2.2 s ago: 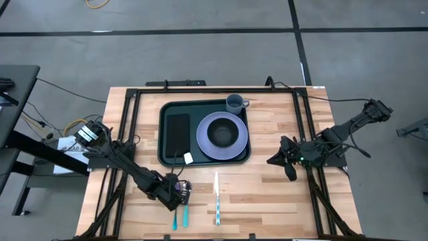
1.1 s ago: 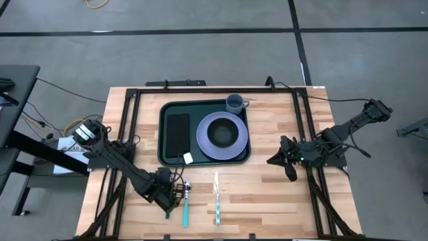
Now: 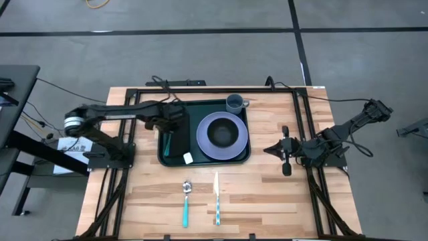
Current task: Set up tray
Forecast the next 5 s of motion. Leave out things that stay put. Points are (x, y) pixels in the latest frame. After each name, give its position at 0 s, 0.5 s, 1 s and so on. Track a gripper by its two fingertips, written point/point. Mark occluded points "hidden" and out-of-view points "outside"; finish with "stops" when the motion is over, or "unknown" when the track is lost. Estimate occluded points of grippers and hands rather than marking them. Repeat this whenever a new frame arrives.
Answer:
spoon with teal handle: (186, 204) (186, 204) (186, 204) (186, 204) (186, 204) (186, 204) (186, 204) (186, 204) (186, 204) (186, 204) (181, 182)
robot's left gripper: (172, 131)/(172, 131) (173, 131)/(173, 131) (172, 131)/(173, 131) (171, 130)/(172, 130) (170, 130)/(173, 130) (183, 145)/(185, 146) (187, 187)/(188, 187) (181, 198)/(187, 199) (183, 205)/(189, 206) (184, 207)/(186, 208) (186, 194)/(187, 194)

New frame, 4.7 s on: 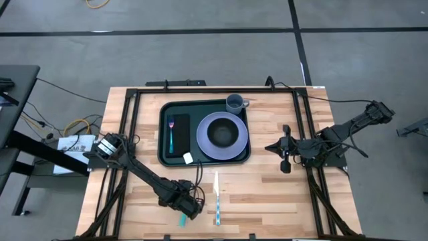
spoon with teal handle: (187, 204) (178, 168) (171, 139) (173, 137) (174, 134) stops
robot's left gripper: (184, 208)/(186, 208) (179, 176)/(180, 176) (172, 142)/(173, 142) (174, 138)/(175, 137) (176, 137)/(177, 137) (174, 135)/(178, 134) (185, 134)/(190, 134) (211, 173)/(215, 174) (213, 196)/(218, 197) (205, 193)/(211, 195) (214, 202)/(220, 203)
robot's right gripper: (265, 148)/(265, 148) (265, 148)/(265, 148) (265, 148)/(265, 148) (265, 148)/(265, 148) (265, 147)/(265, 147) (266, 147)/(266, 147) (266, 147)/(266, 147) (266, 147)/(266, 147) (268, 164)/(268, 164) (272, 176)/(272, 176) (272, 177)/(272, 177)

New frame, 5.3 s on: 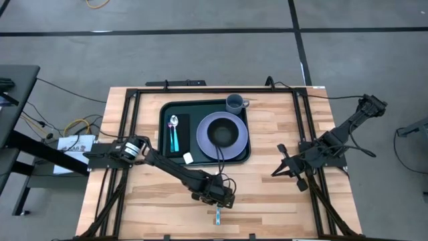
knife with teal handle: (217, 198) (217, 198) (210, 194) (198, 192) (192, 188) (183, 146) (181, 130) (193, 129) stops
robot's left gripper: (215, 204)/(221, 206) (211, 203)/(212, 203) (206, 200)/(206, 201) (193, 196)/(193, 196) (190, 194)/(190, 194) (183, 154)/(183, 154) (180, 134)/(180, 134) (183, 135)/(183, 135) (189, 131)/(189, 131) (190, 129)/(194, 131) (190, 131)/(194, 135)
robot's right gripper: (272, 176)/(272, 176) (271, 174)/(270, 174) (270, 172)/(270, 172) (270, 172)/(270, 172) (270, 172)/(270, 172) (270, 170)/(270, 170) (269, 167)/(269, 167) stops

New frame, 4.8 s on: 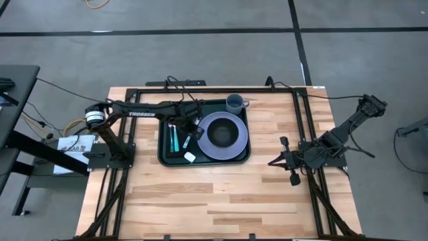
robot's left gripper: (190, 130)/(194, 132) (189, 135)/(192, 138) (186, 134)/(190, 138) (187, 137)/(189, 139) (189, 139)/(189, 139) (188, 138)/(191, 140) (187, 137)/(191, 141) (186, 140)/(189, 144) stops

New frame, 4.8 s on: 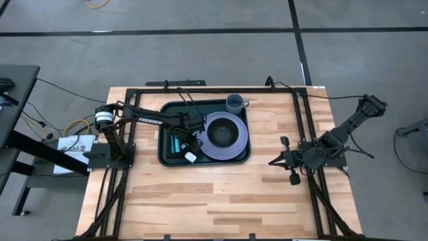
robot's left gripper: (188, 142)/(189, 144) (189, 142)/(191, 143) (189, 140)/(191, 142) (188, 141)/(190, 143) (188, 142)/(191, 143) (189, 140)/(191, 141) (188, 139)/(190, 141) (184, 142)/(187, 145) (188, 137)/(193, 140) (190, 132)/(193, 135) (192, 132)/(195, 135)

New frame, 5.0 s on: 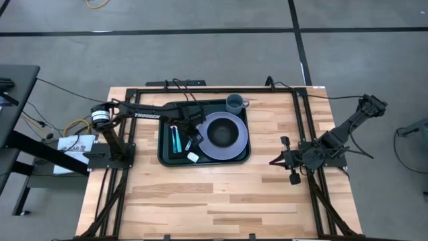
knife with teal handle: (196, 132) (196, 131) (197, 130) (196, 130) (191, 132) (187, 133) (185, 133) stops
robot's left gripper: (192, 132)/(195, 135) (191, 136)/(194, 139) (196, 135)/(197, 135) (193, 131)/(193, 132) (187, 131)/(188, 131) (184, 140)/(185, 140) (184, 139)/(185, 139) (183, 136)/(185, 136) (183, 136)/(185, 136) (196, 125)/(198, 125) (199, 115)/(201, 115)
robot's right gripper: (269, 164)/(269, 164) (268, 160)/(268, 160) (268, 160)/(268, 159) (268, 160)/(268, 159) (268, 159)/(268, 159) (268, 159)/(268, 159) (268, 159)/(268, 159) (268, 159)/(268, 159) (268, 159)/(268, 159) (273, 157)/(272, 156) (286, 162)/(286, 162)

